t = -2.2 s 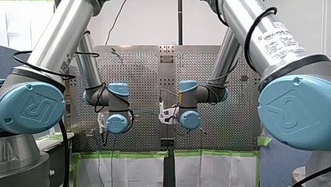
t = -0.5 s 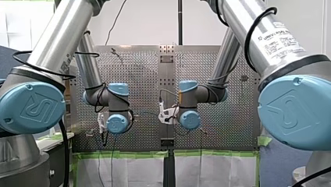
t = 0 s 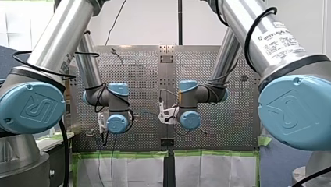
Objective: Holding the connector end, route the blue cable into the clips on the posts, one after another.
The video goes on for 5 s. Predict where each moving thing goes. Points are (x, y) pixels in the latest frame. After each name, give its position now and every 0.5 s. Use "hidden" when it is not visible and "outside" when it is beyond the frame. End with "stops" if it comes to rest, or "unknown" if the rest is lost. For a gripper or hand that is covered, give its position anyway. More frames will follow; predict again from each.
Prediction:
blue cable: (115, 139) (115, 139) (115, 139) (114, 140) (114, 141) (113, 142) (113, 143) (112, 144) (111, 139) (111, 132) (110, 124)
robot's left gripper: (130, 114) (130, 114) (130, 114) (130, 114) (130, 115) (129, 120) (129, 120) (129, 120) (128, 115) (123, 107) (124, 89)
robot's right gripper: (176, 111) (176, 111) (176, 111) (176, 111) (176, 111) (176, 111) (179, 118) (181, 128) (176, 118) (169, 95) (165, 80)

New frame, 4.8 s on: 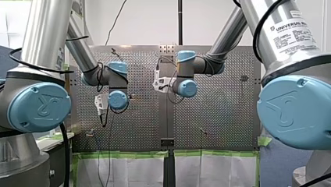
blue cable: (111, 127) (110, 119) (106, 111) (100, 106) (99, 102) (94, 101) (87, 100) (85, 100) (91, 100) (95, 101) (90, 101)
robot's left gripper: (125, 97) (123, 79) (117, 64) (113, 51) (112, 54) (108, 50) (102, 48) (105, 48) stops
robot's right gripper: (166, 83) (164, 76) (161, 69) (157, 64) (151, 52) (148, 55) (147, 52) (145, 51) (142, 50) (142, 53) (142, 53)

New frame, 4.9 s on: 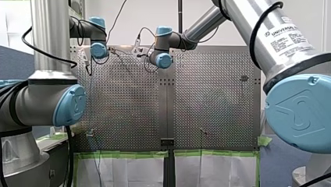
blue cable: (92, 101) (84, 102) (86, 103) (87, 103) (87, 104) (88, 105) (91, 106) (93, 106) (96, 107) stops
robot's left gripper: (105, 50) (104, 51) (105, 51) (102, 53) (105, 55) (105, 57) (105, 59) (105, 59) (106, 63) (105, 68) (107, 64)
robot's right gripper: (142, 53) (143, 56) (145, 53) (144, 55) (147, 58) (147, 54) (149, 55) stops

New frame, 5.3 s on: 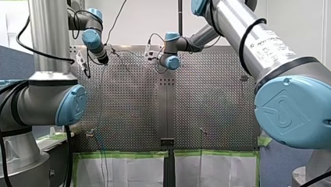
robot's left gripper: (105, 59) (107, 50) (110, 50) (111, 49) (111, 48) (114, 48) (124, 46) (127, 50) (126, 52) stops

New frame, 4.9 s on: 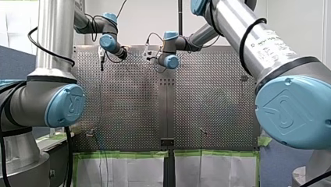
robot's left gripper: (126, 54) (126, 54) (125, 53) (124, 53) (123, 53) (124, 53) (124, 53) (125, 53) (128, 57) (132, 63) (133, 67)
robot's right gripper: (150, 56) (150, 56) (150, 56) (151, 57) (151, 57) (151, 57) (151, 58) (152, 59) (153, 59) (156, 63) (160, 71)

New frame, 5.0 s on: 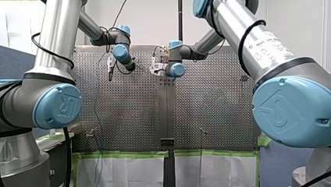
blue cable: (96, 102) (98, 99) (97, 96) (99, 94) (100, 90) (101, 87) (103, 87) (104, 86) (106, 86) (109, 86) (112, 86)
robot's left gripper: (133, 67) (136, 72) (139, 79) (143, 86) (150, 96) (159, 106) (167, 115) (172, 119) (177, 128) (179, 135) (186, 140)
robot's right gripper: (160, 71) (164, 82) (167, 90) (171, 97) (177, 104) (184, 111) (190, 117) (197, 128) (203, 130) (210, 134) (215, 137)

